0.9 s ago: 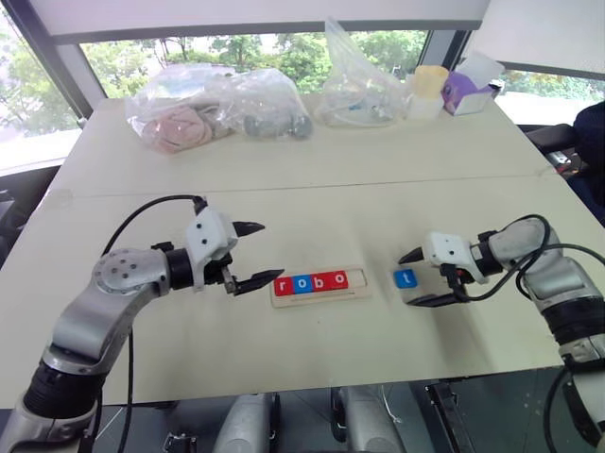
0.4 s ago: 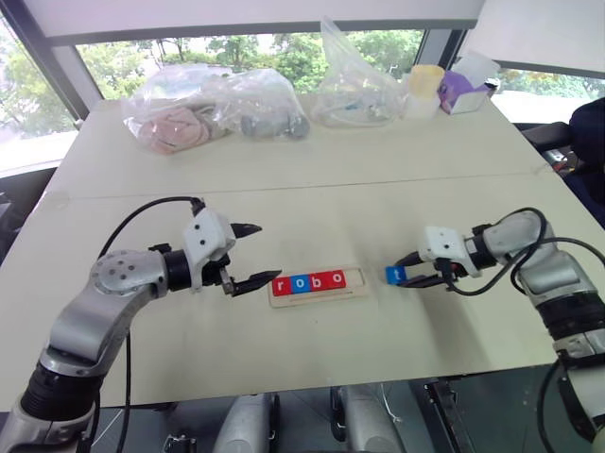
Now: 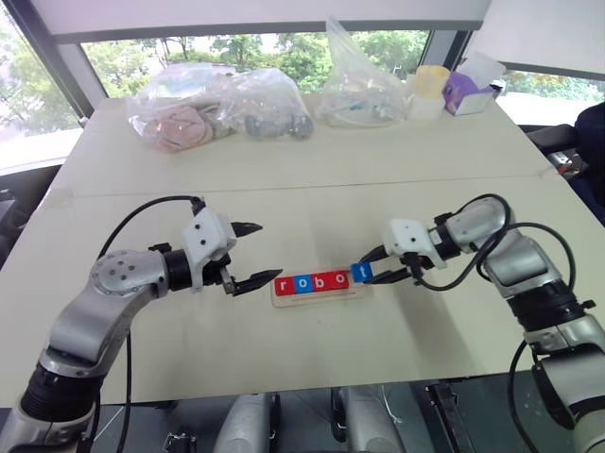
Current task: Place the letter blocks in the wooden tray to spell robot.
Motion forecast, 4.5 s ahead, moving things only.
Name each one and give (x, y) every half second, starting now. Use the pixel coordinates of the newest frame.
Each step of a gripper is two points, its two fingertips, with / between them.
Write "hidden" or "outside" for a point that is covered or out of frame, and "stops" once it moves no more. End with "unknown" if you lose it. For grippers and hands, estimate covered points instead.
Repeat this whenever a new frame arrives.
blue letter t block: (361, 273) (359, 277) (358, 276) (356, 275) (354, 274) (352, 274) (351, 274) (351, 277) (352, 280) (354, 281)
right gripper: (359, 261)/(364, 282) (357, 267)/(361, 287) (356, 266)/(360, 286) (354, 264)/(358, 285) (349, 238)/(352, 269) (345, 213)/(346, 253) (347, 221)/(348, 262) (344, 223)/(346, 263) (341, 228)/(344, 270) (366, 200)/(361, 243)

